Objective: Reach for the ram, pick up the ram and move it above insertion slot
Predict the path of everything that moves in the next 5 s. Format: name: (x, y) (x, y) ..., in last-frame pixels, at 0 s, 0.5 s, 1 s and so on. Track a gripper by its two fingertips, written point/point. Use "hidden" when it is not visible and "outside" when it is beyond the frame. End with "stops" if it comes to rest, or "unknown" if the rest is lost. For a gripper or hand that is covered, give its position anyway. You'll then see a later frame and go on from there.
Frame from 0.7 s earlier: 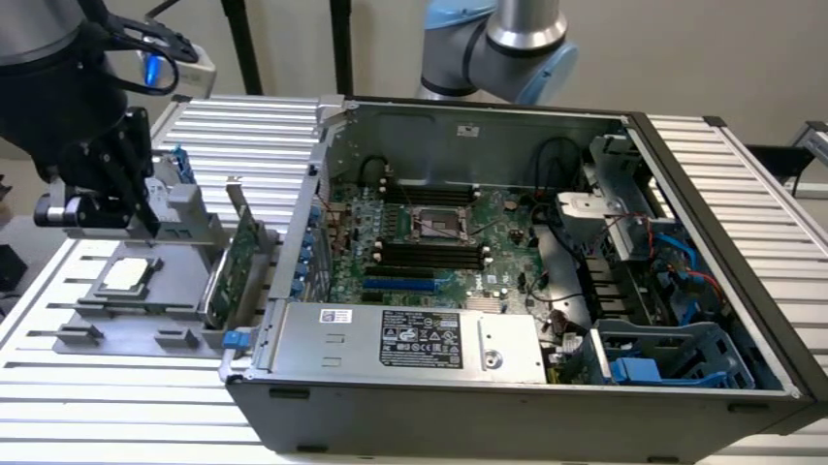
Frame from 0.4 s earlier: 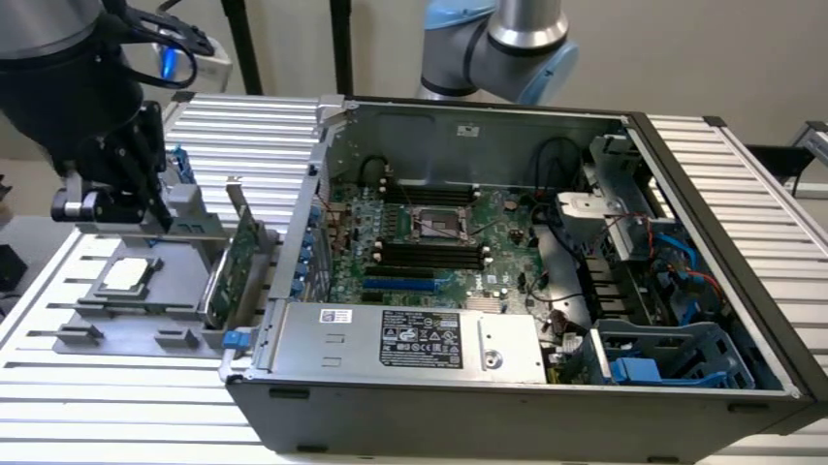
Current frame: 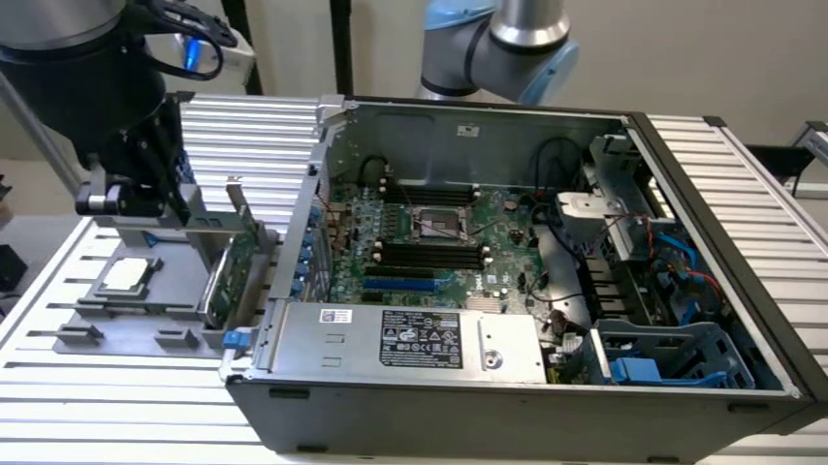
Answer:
green RAM stick: (169, 220) (191, 211) (214, 204) (238, 198) (265, 196) (291, 194) (316, 193) (338, 189) (359, 185) (381, 181) (402, 177)
gripper: (176, 218)/(175, 221) (200, 210)/(199, 213) (224, 202)/(223, 205) (249, 197)/(249, 200) (275, 193)/(275, 197) (301, 192)/(301, 196) (327, 192)/(327, 195) (351, 191)/(351, 194) (371, 186)/(371, 189) (388, 179)/(388, 182) (409, 176)/(409, 179)

